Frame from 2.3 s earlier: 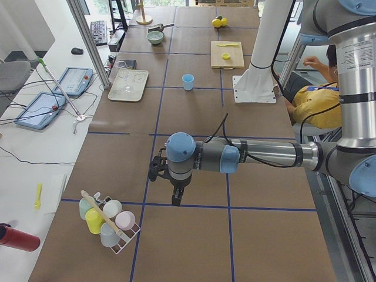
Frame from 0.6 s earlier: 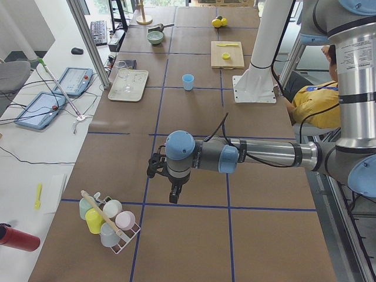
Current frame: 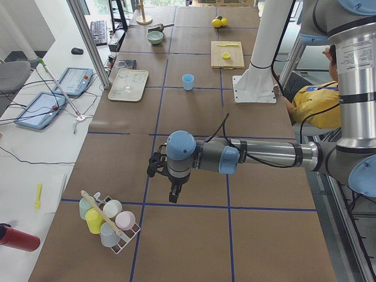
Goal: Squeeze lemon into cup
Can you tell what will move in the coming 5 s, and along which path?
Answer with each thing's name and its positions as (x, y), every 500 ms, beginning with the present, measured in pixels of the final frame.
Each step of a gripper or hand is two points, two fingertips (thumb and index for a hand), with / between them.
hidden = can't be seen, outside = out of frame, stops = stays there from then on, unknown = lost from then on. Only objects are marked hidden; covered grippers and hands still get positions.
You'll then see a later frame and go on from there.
hand on the right: (326, 55)/(323, 52) (326, 52)/(322, 49) (327, 59)/(323, 57) (327, 64)/(324, 62) outside outside outside outside outside outside outside
robot's right gripper: (191, 6)/(189, 3) (194, 22)/(191, 18) (206, 39)/(203, 34) (219, 54)/(218, 47) (225, 57)/(223, 50) (226, 57)/(224, 51) (227, 58)/(225, 52) stops

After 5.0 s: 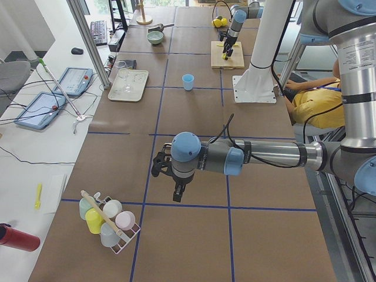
lemon slice: (226, 56) (226, 55) (226, 55) (225, 54) (222, 52) (216, 53) (207, 55) (194, 64) (186, 69) hidden hidden
lemon slice: (226, 57) (226, 56) (226, 56) (225, 55) (222, 54) (220, 60) (218, 72) stops
robot's right gripper: (226, 61)/(224, 55) (226, 60)/(224, 55) (226, 60)/(224, 55) (225, 58)/(224, 53) (222, 55)/(221, 51) (217, 58)/(217, 54) (206, 60)/(206, 56) (190, 68)/(190, 64) (185, 74)/(186, 71) (186, 76)/(187, 68) (188, 73)/(189, 64)

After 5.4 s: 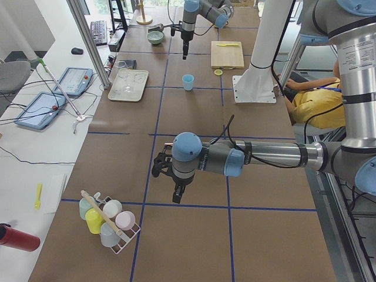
steel muddler with black tip: (183, 145) (183, 145) (183, 145) (183, 145) (183, 145) (183, 145) (183, 145) (183, 145) (183, 145) (183, 142) (183, 127)
robot's left gripper: (178, 198)/(185, 178) (160, 184)/(170, 167) (138, 153)/(153, 140) (152, 136)/(165, 124) (161, 141)/(167, 128) (164, 145)/(167, 136) (165, 150)/(167, 141) (166, 149)/(168, 141) (167, 149)/(169, 142) (167, 147)/(168, 143) (164, 122)/(166, 118)
robot's right gripper: (185, 61)/(185, 53) (175, 38)/(174, 31) (179, 25)/(179, 18) (187, 15)/(187, 8) (193, 7)/(192, 2) stops

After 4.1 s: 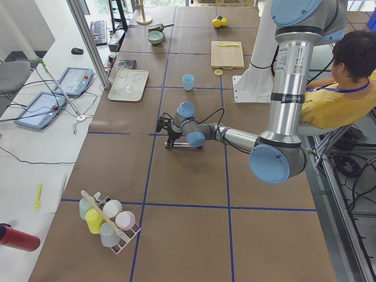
steel muddler with black tip: (183, 145) (183, 141) (183, 121) (182, 89) (185, 68) (187, 60) (187, 61) (187, 65) (186, 69) (184, 68) (181, 63)
hand on the left: outside outside outside (318, 86)/(314, 89) (315, 84)/(312, 87) (312, 81)/(310, 85) (312, 79)/(311, 84) (314, 81)/(312, 86) (316, 84)/(313, 88) (318, 81)/(315, 83) (322, 74)/(319, 71)
hand on the right: outside outside outside (294, 75)/(290, 75) (298, 68)/(294, 69) (304, 61)/(298, 62) (307, 58)/(300, 58) stops
robot's left gripper: (167, 149)/(169, 142) (167, 145)/(168, 141) (162, 113)/(164, 110) (162, 74)/(166, 71) (176, 51)/(180, 49) (180, 38)/(185, 37) (182, 46)/(186, 45) (181, 50)/(185, 49) (179, 54)/(183, 53) (180, 57)/(184, 56) (175, 49)/(179, 48)

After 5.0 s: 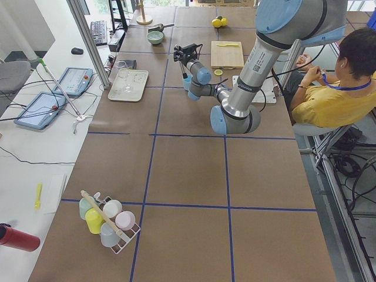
steel muddler with black tip: (182, 62) (180, 71) (178, 80) (179, 97) (181, 114) (182, 126) (183, 136) (183, 139) (183, 143) stops
hand on the left: (321, 73)/(319, 70) (323, 75)/(321, 72) (325, 77)/(323, 74) (323, 75)/(321, 72) (321, 73)/(319, 70) (318, 66)/(315, 62) (316, 58)/(311, 53) outside outside outside outside
robot's left gripper: (176, 49)/(179, 48) (172, 51)/(176, 50) (167, 68)/(170, 67) (162, 91)/(164, 89) (165, 118)/(166, 116) (166, 134)/(168, 131) (166, 141)/(168, 138) (166, 144)/(167, 141) (166, 145)/(168, 140) (161, 144)/(166, 135) (142, 146)/(151, 135)

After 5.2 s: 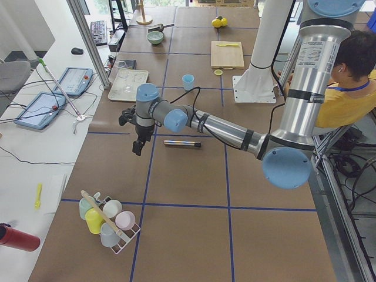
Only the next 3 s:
robot's left gripper: (139, 155)/(148, 142) (140, 177)/(149, 160) (157, 198)/(165, 179) (161, 202)/(168, 182) (161, 202)/(168, 182) (165, 206)/(172, 185) (167, 207)/(174, 186)

